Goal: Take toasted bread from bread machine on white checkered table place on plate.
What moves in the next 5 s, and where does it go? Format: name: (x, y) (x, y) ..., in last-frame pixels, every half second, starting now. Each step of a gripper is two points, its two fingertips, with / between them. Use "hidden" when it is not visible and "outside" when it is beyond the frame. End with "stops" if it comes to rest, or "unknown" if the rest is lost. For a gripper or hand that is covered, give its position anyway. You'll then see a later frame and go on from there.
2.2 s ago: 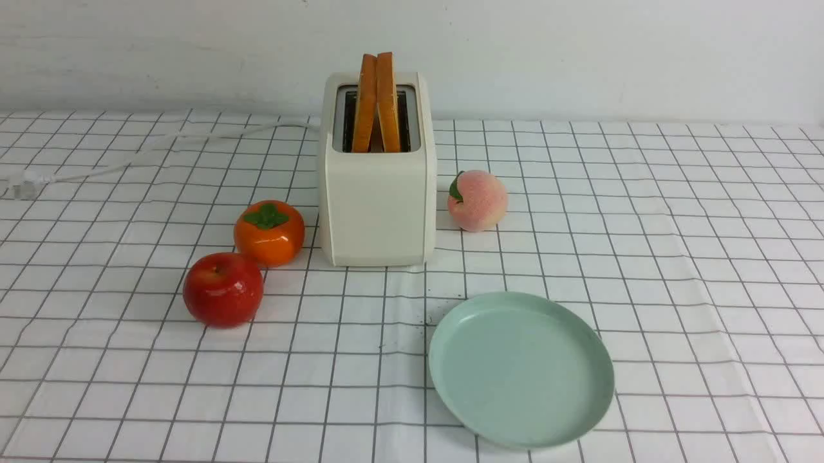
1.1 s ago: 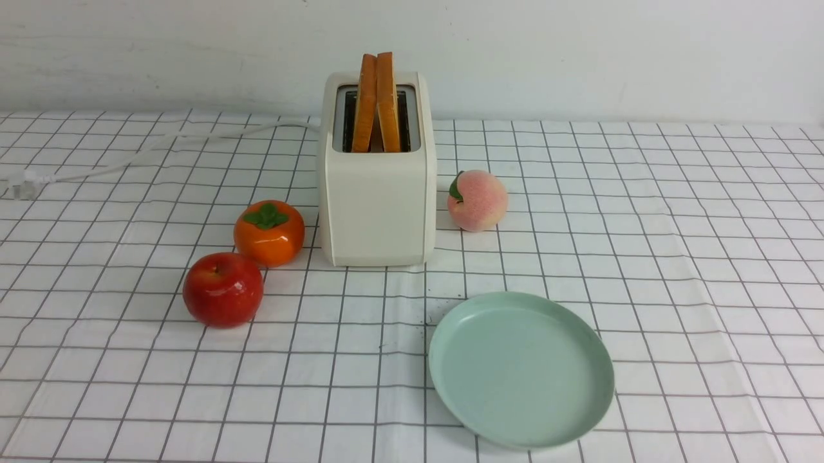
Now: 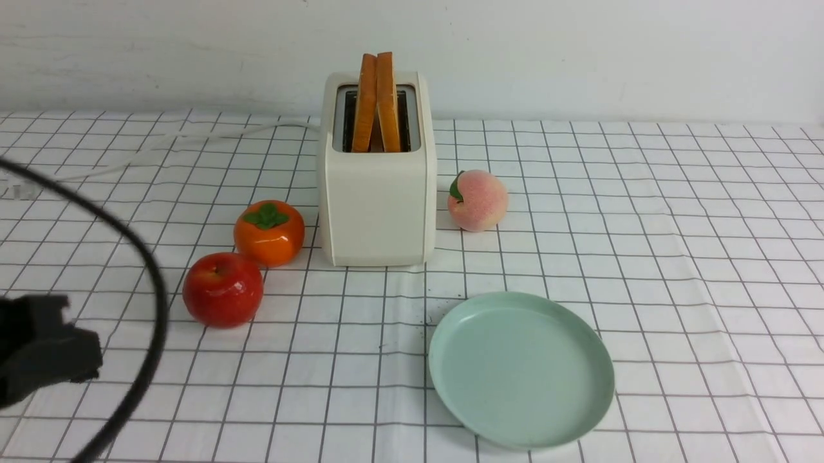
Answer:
slice of toast: (366, 111) (366, 111) (366, 111) (366, 111) (366, 111) (366, 111) (368, 110) (372, 105) (371, 64) (329, 12) (449, 182)
slice of toast: (388, 109) (388, 109) (388, 109) (388, 109) (389, 109) (397, 108) stops
robot's left gripper: (85, 353)/(85, 353) (310, 186)/(310, 186) (344, 117)/(380, 126) (348, 103)/(377, 113) (345, 102)/(373, 110) (357, 101)/(388, 105) (368, 103)/(400, 108) (382, 92)/(391, 93) (378, 26)/(388, 27) outside (477, 215)/(487, 213)

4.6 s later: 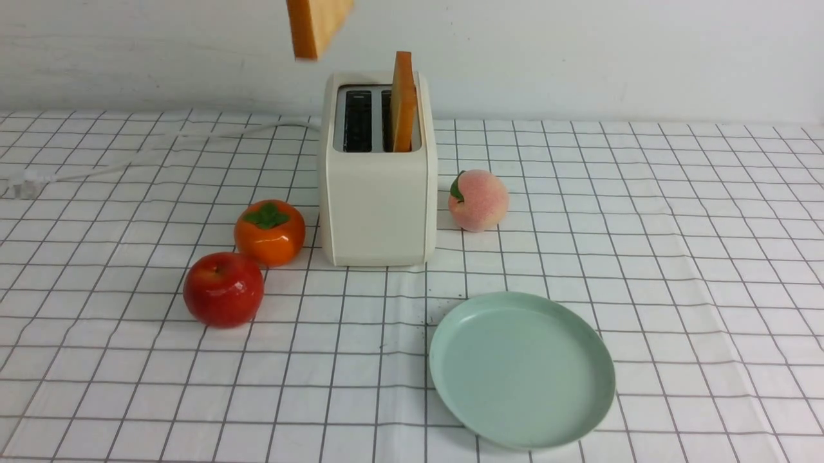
slice of toast: (319, 3) (481, 227) (544, 333) (548, 354) (547, 358) (538, 363) (522, 367) stops
robot's left gripper: outside (494, 241)/(503, 239) (517, 292)/(525, 290) (522, 300)/(529, 297) (514, 311)/(521, 309) (486, 321)/(513, 321) (469, 271)/(502, 281) (414, 58)/(414, 58) (175, 185)/(175, 185) (191, 238)/(191, 238) (190, 236)/(190, 236)

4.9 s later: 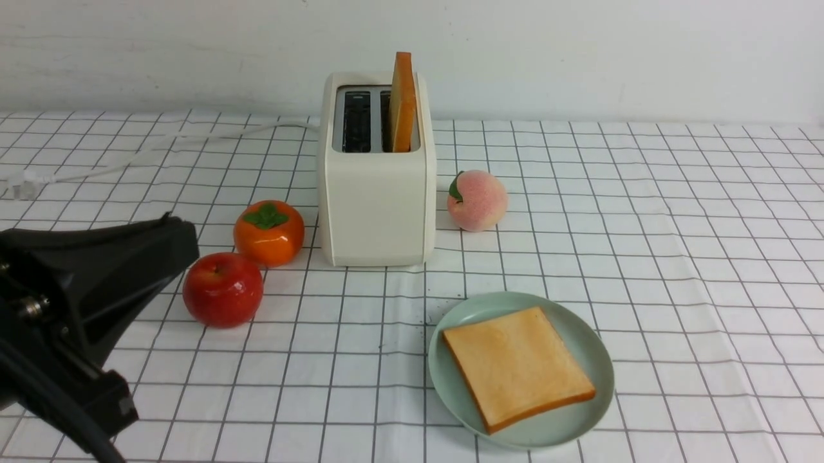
slice of toast: (403, 108) (403, 108) (403, 108) (403, 108) (405, 101) (417, 29) (525, 8) (515, 126) (505, 244) (494, 330) (498, 333)
robot's left gripper: (190, 236)/(190, 236) (190, 236)/(190, 236) (191, 237)/(191, 237) (191, 238)/(192, 239) (191, 238)/(193, 239) (190, 238)/(193, 240) (194, 244)/(197, 246) (195, 247)/(199, 249) stops
robot's right gripper: outside (586, 194)/(591, 193) (375, 98)/(411, 93) (388, 93)/(429, 90) (396, 100)/(409, 101) outside outside (640, 312)/(653, 312) (518, 284)/(526, 286) (511, 308)/(519, 311) (510, 314)/(523, 317)

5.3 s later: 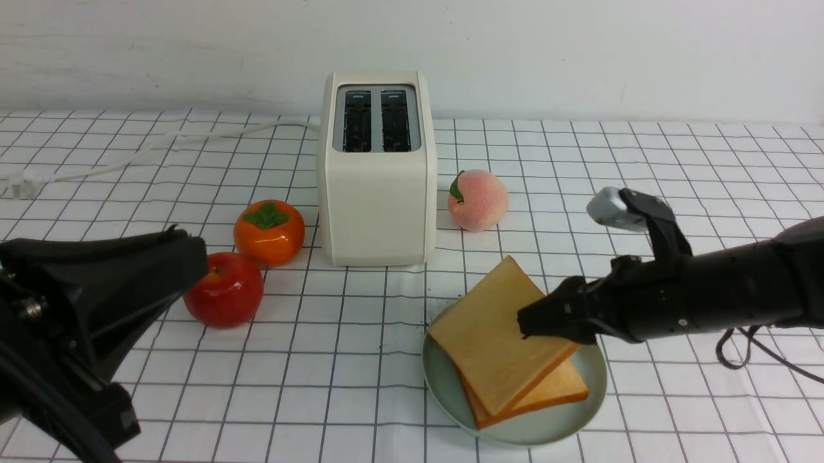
slice of toast: (503, 336) (512, 351) stops
robot's left gripper: (194, 248)/(203, 253) (193, 244)/(203, 250) (118, 253)/(118, 253) (120, 435)/(120, 435) outside outside outside outside (126, 453)/(128, 454) outside outside
robot's right gripper: (517, 322)/(549, 322) (622, 270)/(648, 270) outside outside outside outside outside stops

